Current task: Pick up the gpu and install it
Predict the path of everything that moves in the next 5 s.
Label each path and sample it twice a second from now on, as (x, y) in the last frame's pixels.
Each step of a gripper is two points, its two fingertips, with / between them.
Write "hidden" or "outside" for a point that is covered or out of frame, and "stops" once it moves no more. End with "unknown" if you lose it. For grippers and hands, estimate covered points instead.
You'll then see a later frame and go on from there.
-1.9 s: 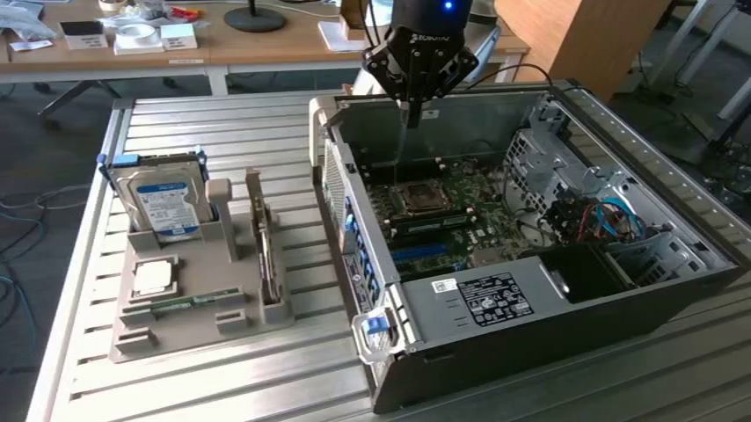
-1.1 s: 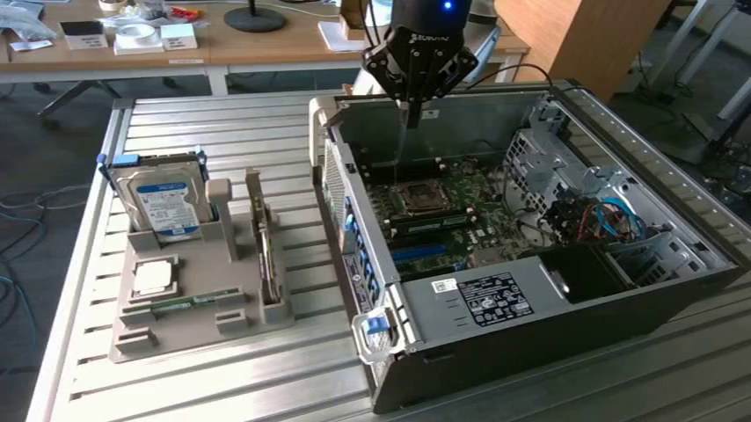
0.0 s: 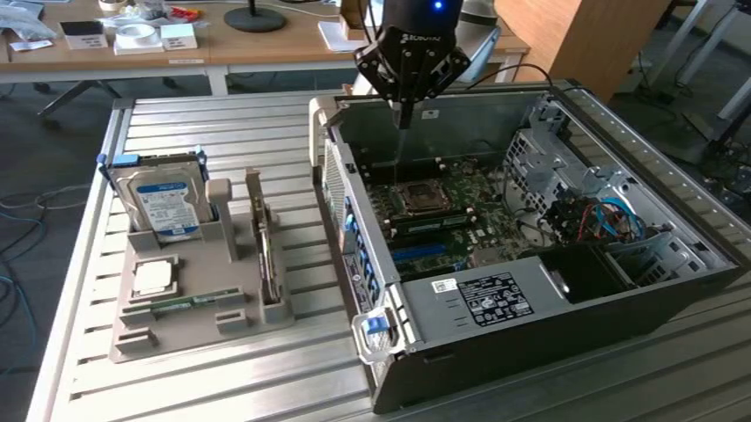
black two-finger robot gripper: (402, 128)/(408, 128) (398, 128)/(404, 128) (396, 128)/(402, 128) (394, 128)/(400, 128) (390, 128)/(396, 128) (385, 129)/(391, 129) (381, 129)/(387, 129) (377, 129)/(383, 129) (372, 130)/(378, 130) (368, 130)/(374, 130) (362, 131)/(368, 131)

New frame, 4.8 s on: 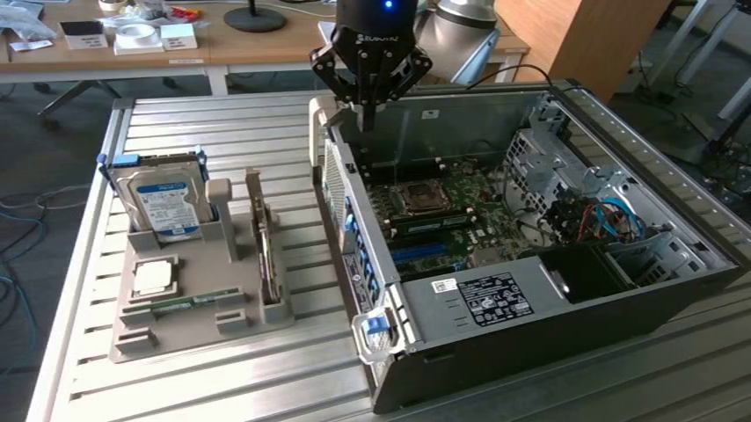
black two-finger robot gripper: (365, 130)/(371, 130) (357, 131)/(364, 131) (354, 131)/(361, 131) (353, 131)/(360, 131) (350, 131)/(357, 131) (346, 132)/(352, 132) (339, 132)/(346, 132) (332, 133)/(339, 133) (329, 134)/(336, 134) stops

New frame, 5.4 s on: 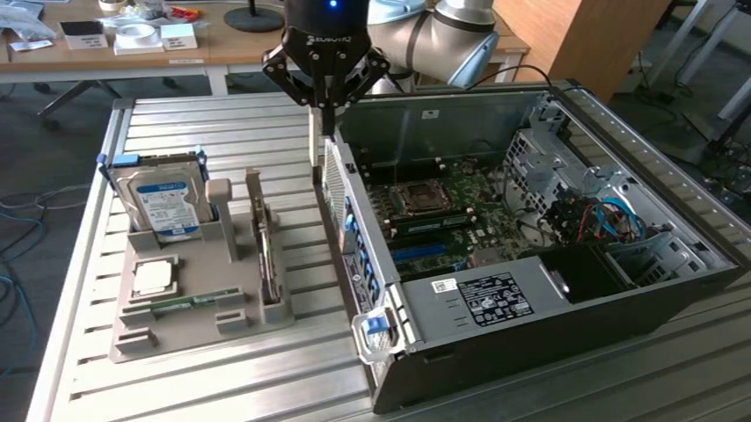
black two-finger robot gripper: (325, 134)/(332, 134) (316, 134)/(323, 134) (306, 135)/(313, 135) (297, 136)/(304, 136) (295, 137)/(302, 136) (295, 137)/(302, 136) (291, 137)/(298, 137) (286, 137)/(293, 137) (278, 138)/(285, 138) (272, 139)/(279, 139) (265, 139)/(272, 139)

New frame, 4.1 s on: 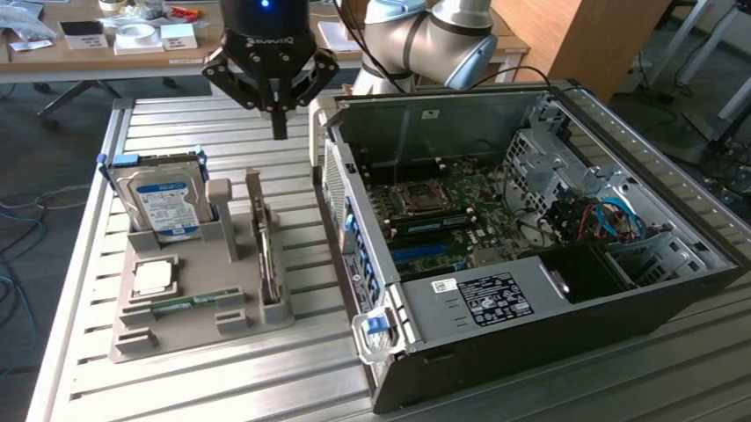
black two-finger robot gripper: (277, 138)/(284, 138) (270, 139)/(277, 139) (264, 140)/(271, 140) (257, 140)/(264, 140) (253, 141)/(261, 141) (253, 143)/(261, 142) stops

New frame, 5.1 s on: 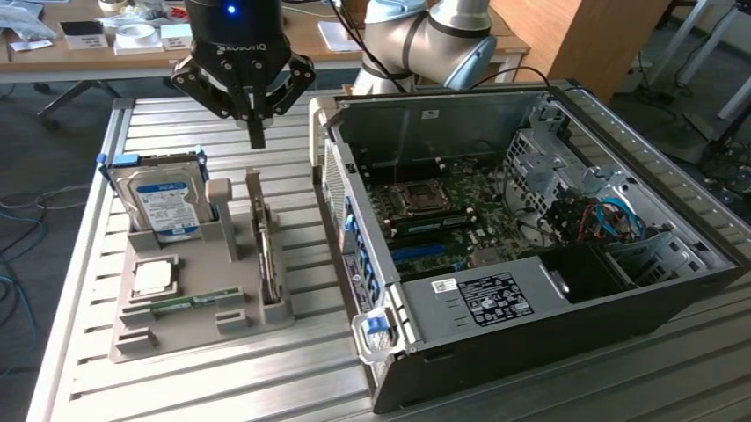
black two-finger robot gripper: (255, 148)/(262, 147) (255, 148)/(262, 148) (254, 149)/(261, 149) (253, 150)/(260, 150) (251, 150)/(258, 150) (250, 152)/(257, 152) (249, 155)/(256, 155) stops

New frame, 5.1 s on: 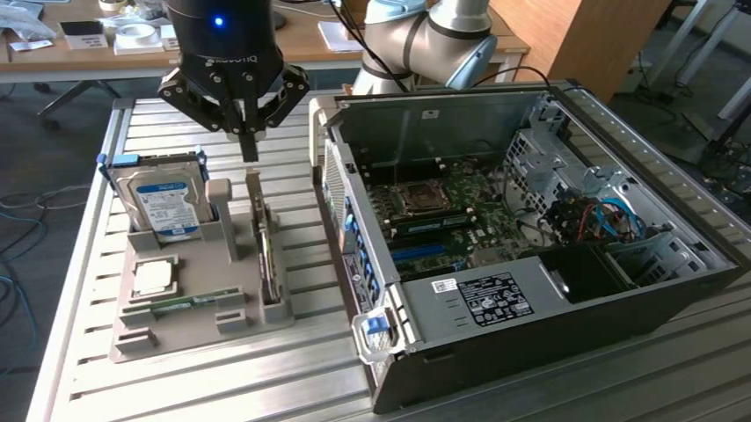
black two-finger robot gripper: (246, 161)/(255, 161) (245, 163)/(253, 163) (244, 166)/(252, 166) (243, 168)/(251, 168) (242, 170)/(250, 170) (242, 170)/(250, 170) (238, 179)/(247, 178) (236, 185)/(244, 184) (236, 185)/(244, 184) (232, 185)/(248, 184) (227, 185)/(253, 183)

